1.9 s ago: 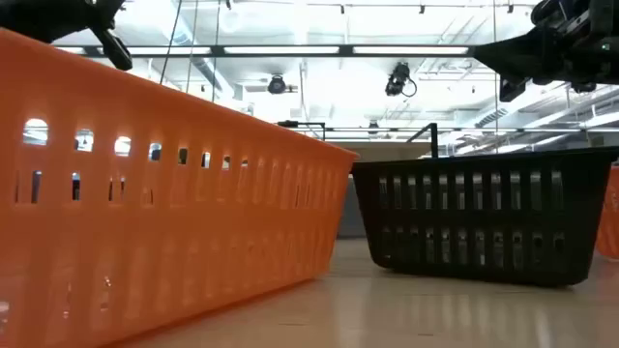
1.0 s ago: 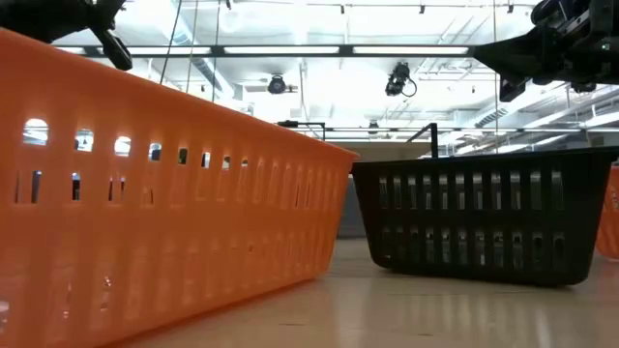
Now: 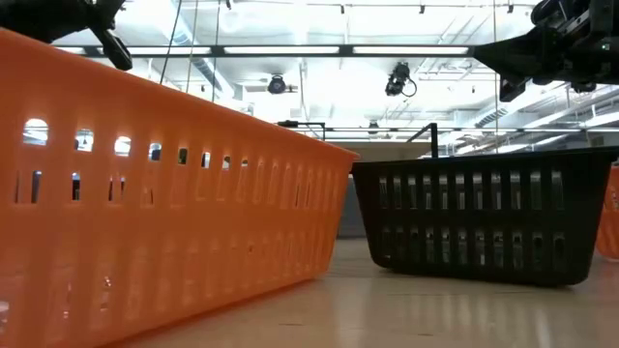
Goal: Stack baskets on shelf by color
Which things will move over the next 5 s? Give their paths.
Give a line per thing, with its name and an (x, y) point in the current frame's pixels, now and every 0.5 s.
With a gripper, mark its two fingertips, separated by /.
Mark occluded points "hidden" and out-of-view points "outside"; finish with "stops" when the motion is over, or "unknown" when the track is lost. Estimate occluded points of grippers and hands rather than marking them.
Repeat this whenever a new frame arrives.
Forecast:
clear plastic bin: (343, 198) (343, 198) (343, 198) (343, 198) (343, 198) (343, 198) (343, 198) (343, 198) (347, 188) (354, 130) (324, 93)
robot's left gripper: outside outside (156, 3)/outside (169, 47)/(169, 45) (177, 40)/(177, 34) (275, 68)/(275, 65) (295, 140)/(281, 145) (287, 179)/(272, 187) (283, 181)/(282, 181) (290, 131)/(290, 132) (267, 49)/(267, 49)
robot's right gripper: (472, 53)/(472, 54) (472, 53)/(472, 54) (472, 52)/(472, 53) (471, 49)/(470, 50) (471, 47)/(471, 48) (472, 38)/(472, 39) stops

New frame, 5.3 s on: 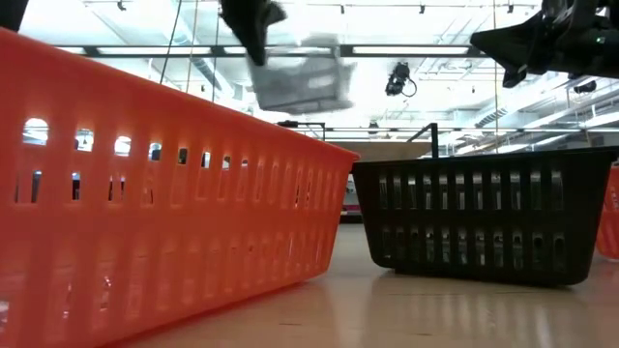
clear plastic bin: (300, 75) (274, 95) (253, 112) (253, 112) (253, 106) (253, 110) (250, 117) stops
robot's left gripper: (257, 67)/(256, 67) (230, 94)/(230, 94) (229, 97)/(228, 96) (231, 95)/(227, 94) (228, 73)/(223, 71) (227, 86)/(225, 88) (222, 94)/(222, 94) (228, 95)/(227, 94) (230, 104)/(229, 103) (232, 105)/(233, 105) (225, 103)/(225, 102)

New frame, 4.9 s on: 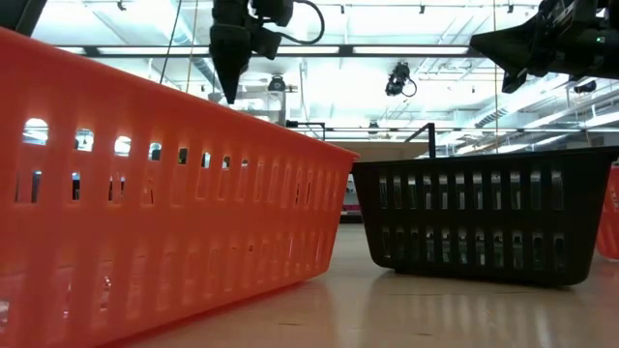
robot's left gripper: (228, 103)/(228, 103) (225, 104)/(225, 103) (224, 101)/(223, 101) (225, 100)/(224, 99) (224, 93)/(222, 93) (221, 71)/(219, 62) (236, 59)/(228, 45) (256, 115)/(243, 101) (260, 143)/(245, 131) (208, 161)/(185, 157) (189, 146)/(172, 143)
robot's right gripper: (469, 42)/(469, 42) (470, 41)/(469, 42) (470, 41)/(469, 42) (470, 41)/(469, 42) (470, 41)/(469, 42) (470, 41)/(469, 42) (471, 33)/(471, 34) (473, 27)/(472, 28) (473, 26)/(472, 27) (470, 39)/(470, 40) (472, 34)/(472, 35)

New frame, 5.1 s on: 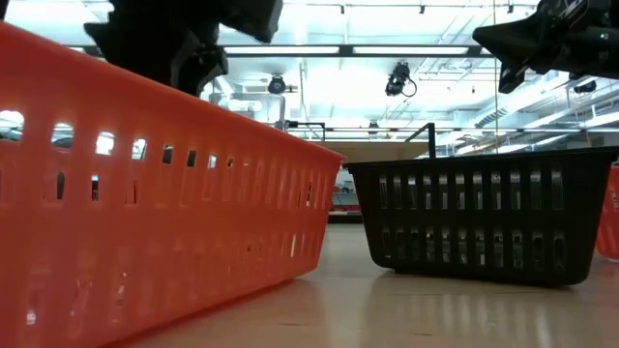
orange slotted basket: hidden hidden (270, 149) (321, 90) (321, 93) (326, 119) (327, 125) stops
robot's left gripper: (177, 146)/(159, 144) (152, 220)/(133, 227) (250, 161)/(250, 161) (316, 84)/(316, 84) (319, 99)/(319, 99) (316, 102)/(318, 101) (323, 82)/(324, 81) (328, 16)/(331, 10) outside (229, 5)/(232, 1) (207, 18)/(209, 14)
robot's right gripper: (472, 34)/(472, 35) (471, 39)/(471, 40) (471, 39)/(470, 40) (471, 37)/(471, 38) (467, 40)/(467, 41) (466, 43)/(466, 43) (466, 43)/(466, 44) (461, 61)/(461, 62) (434, 49)/(433, 54) (358, 69)/(361, 74) (315, 96)/(319, 98)

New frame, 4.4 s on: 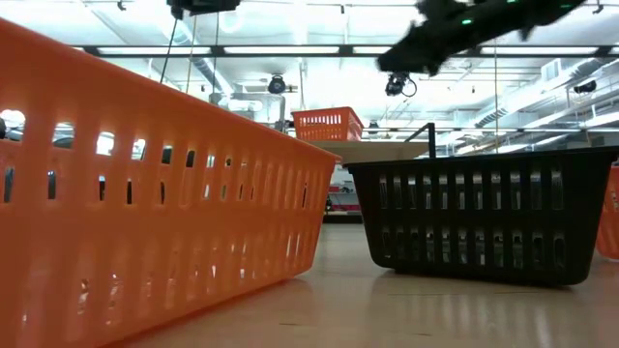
robot's left gripper: (236, 5)/(239, 1) (211, 24)/(214, 20) (202, 11)/(204, 6) (202, 16)/(204, 11) stops
robot's right gripper: (374, 64)/(376, 69) (320, 91)/(323, 94) (313, 129)/(317, 131) (315, 125)/(316, 125) (318, 127)/(318, 127) (318, 125)/(318, 125) (313, 118)/(313, 118) (312, 117)/(312, 117) (308, 114)/(309, 114) (307, 73)/(308, 76) (366, 76)/(367, 86)

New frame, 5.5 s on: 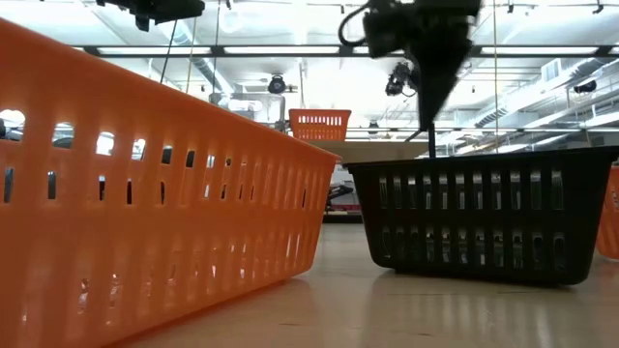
black slotted basket: (483, 217) (483, 217) (483, 217) (462, 215) (437, 214) (384, 214) stops
robot's left gripper: (203, 11)/(205, 5) (203, 22)/(204, 15) (202, 24)/(203, 17) (202, 25)/(203, 17) (206, 23)/(206, 14) stops
robot's right gripper: (427, 124)/(425, 133) (447, 156)/(443, 163) (451, 179)/(446, 185) (430, 212)/(423, 208) (360, 211)/(357, 208) (335, 192)/(333, 189) (324, 142)/(322, 139) (392, 124)/(382, 136) (402, 172)/(394, 179) (415, 226)/(407, 223) (407, 221)/(407, 220)

